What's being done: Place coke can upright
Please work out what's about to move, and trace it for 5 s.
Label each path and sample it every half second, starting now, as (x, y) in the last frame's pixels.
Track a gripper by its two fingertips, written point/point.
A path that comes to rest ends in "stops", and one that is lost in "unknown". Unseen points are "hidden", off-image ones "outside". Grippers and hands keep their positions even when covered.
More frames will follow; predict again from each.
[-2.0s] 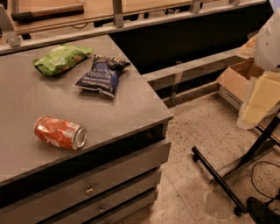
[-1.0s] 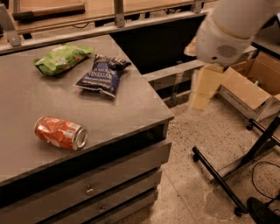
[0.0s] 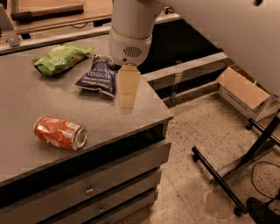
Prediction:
robot gripper: (126, 112)/(122, 56) (124, 112)/(120, 56) (103, 115)/(105, 59) (73, 120)/(83, 62) (51, 129)/(68, 69) (34, 144)/(67, 82) (24, 153)/(59, 88) (25, 158)/(62, 95) (26, 163)/(67, 102) (37, 154)/(59, 115) (42, 144)/(55, 114)

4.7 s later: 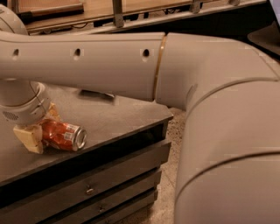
red coke can: (60, 135) (62, 127) (64, 120) (66, 113) (67, 106) (83, 107) (94, 104) (102, 102) (107, 102) (109, 100) (109, 95)
robot gripper: (40, 151)/(56, 119) (43, 141)/(55, 112) (45, 134)/(54, 106) (47, 127)/(55, 100) (49, 121)/(55, 94) (61, 122)/(69, 94) (69, 116)/(78, 88) (77, 111)/(85, 84) (86, 107)/(93, 82) (88, 103)/(95, 80) (89, 98)/(95, 75)

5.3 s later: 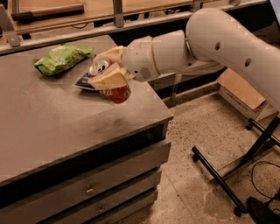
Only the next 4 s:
red coke can: (110, 81) (109, 71) (106, 73) (103, 81) (102, 86) (100, 89) (99, 93) (102, 96) (105, 100)
robot gripper: (91, 82)/(97, 59) (92, 71)/(96, 48) (94, 70)/(95, 49) (92, 79)/(93, 58) (91, 85)/(91, 63) (90, 89)/(90, 66) (88, 93)/(89, 69) (100, 102)/(99, 62) (111, 110)/(109, 56)

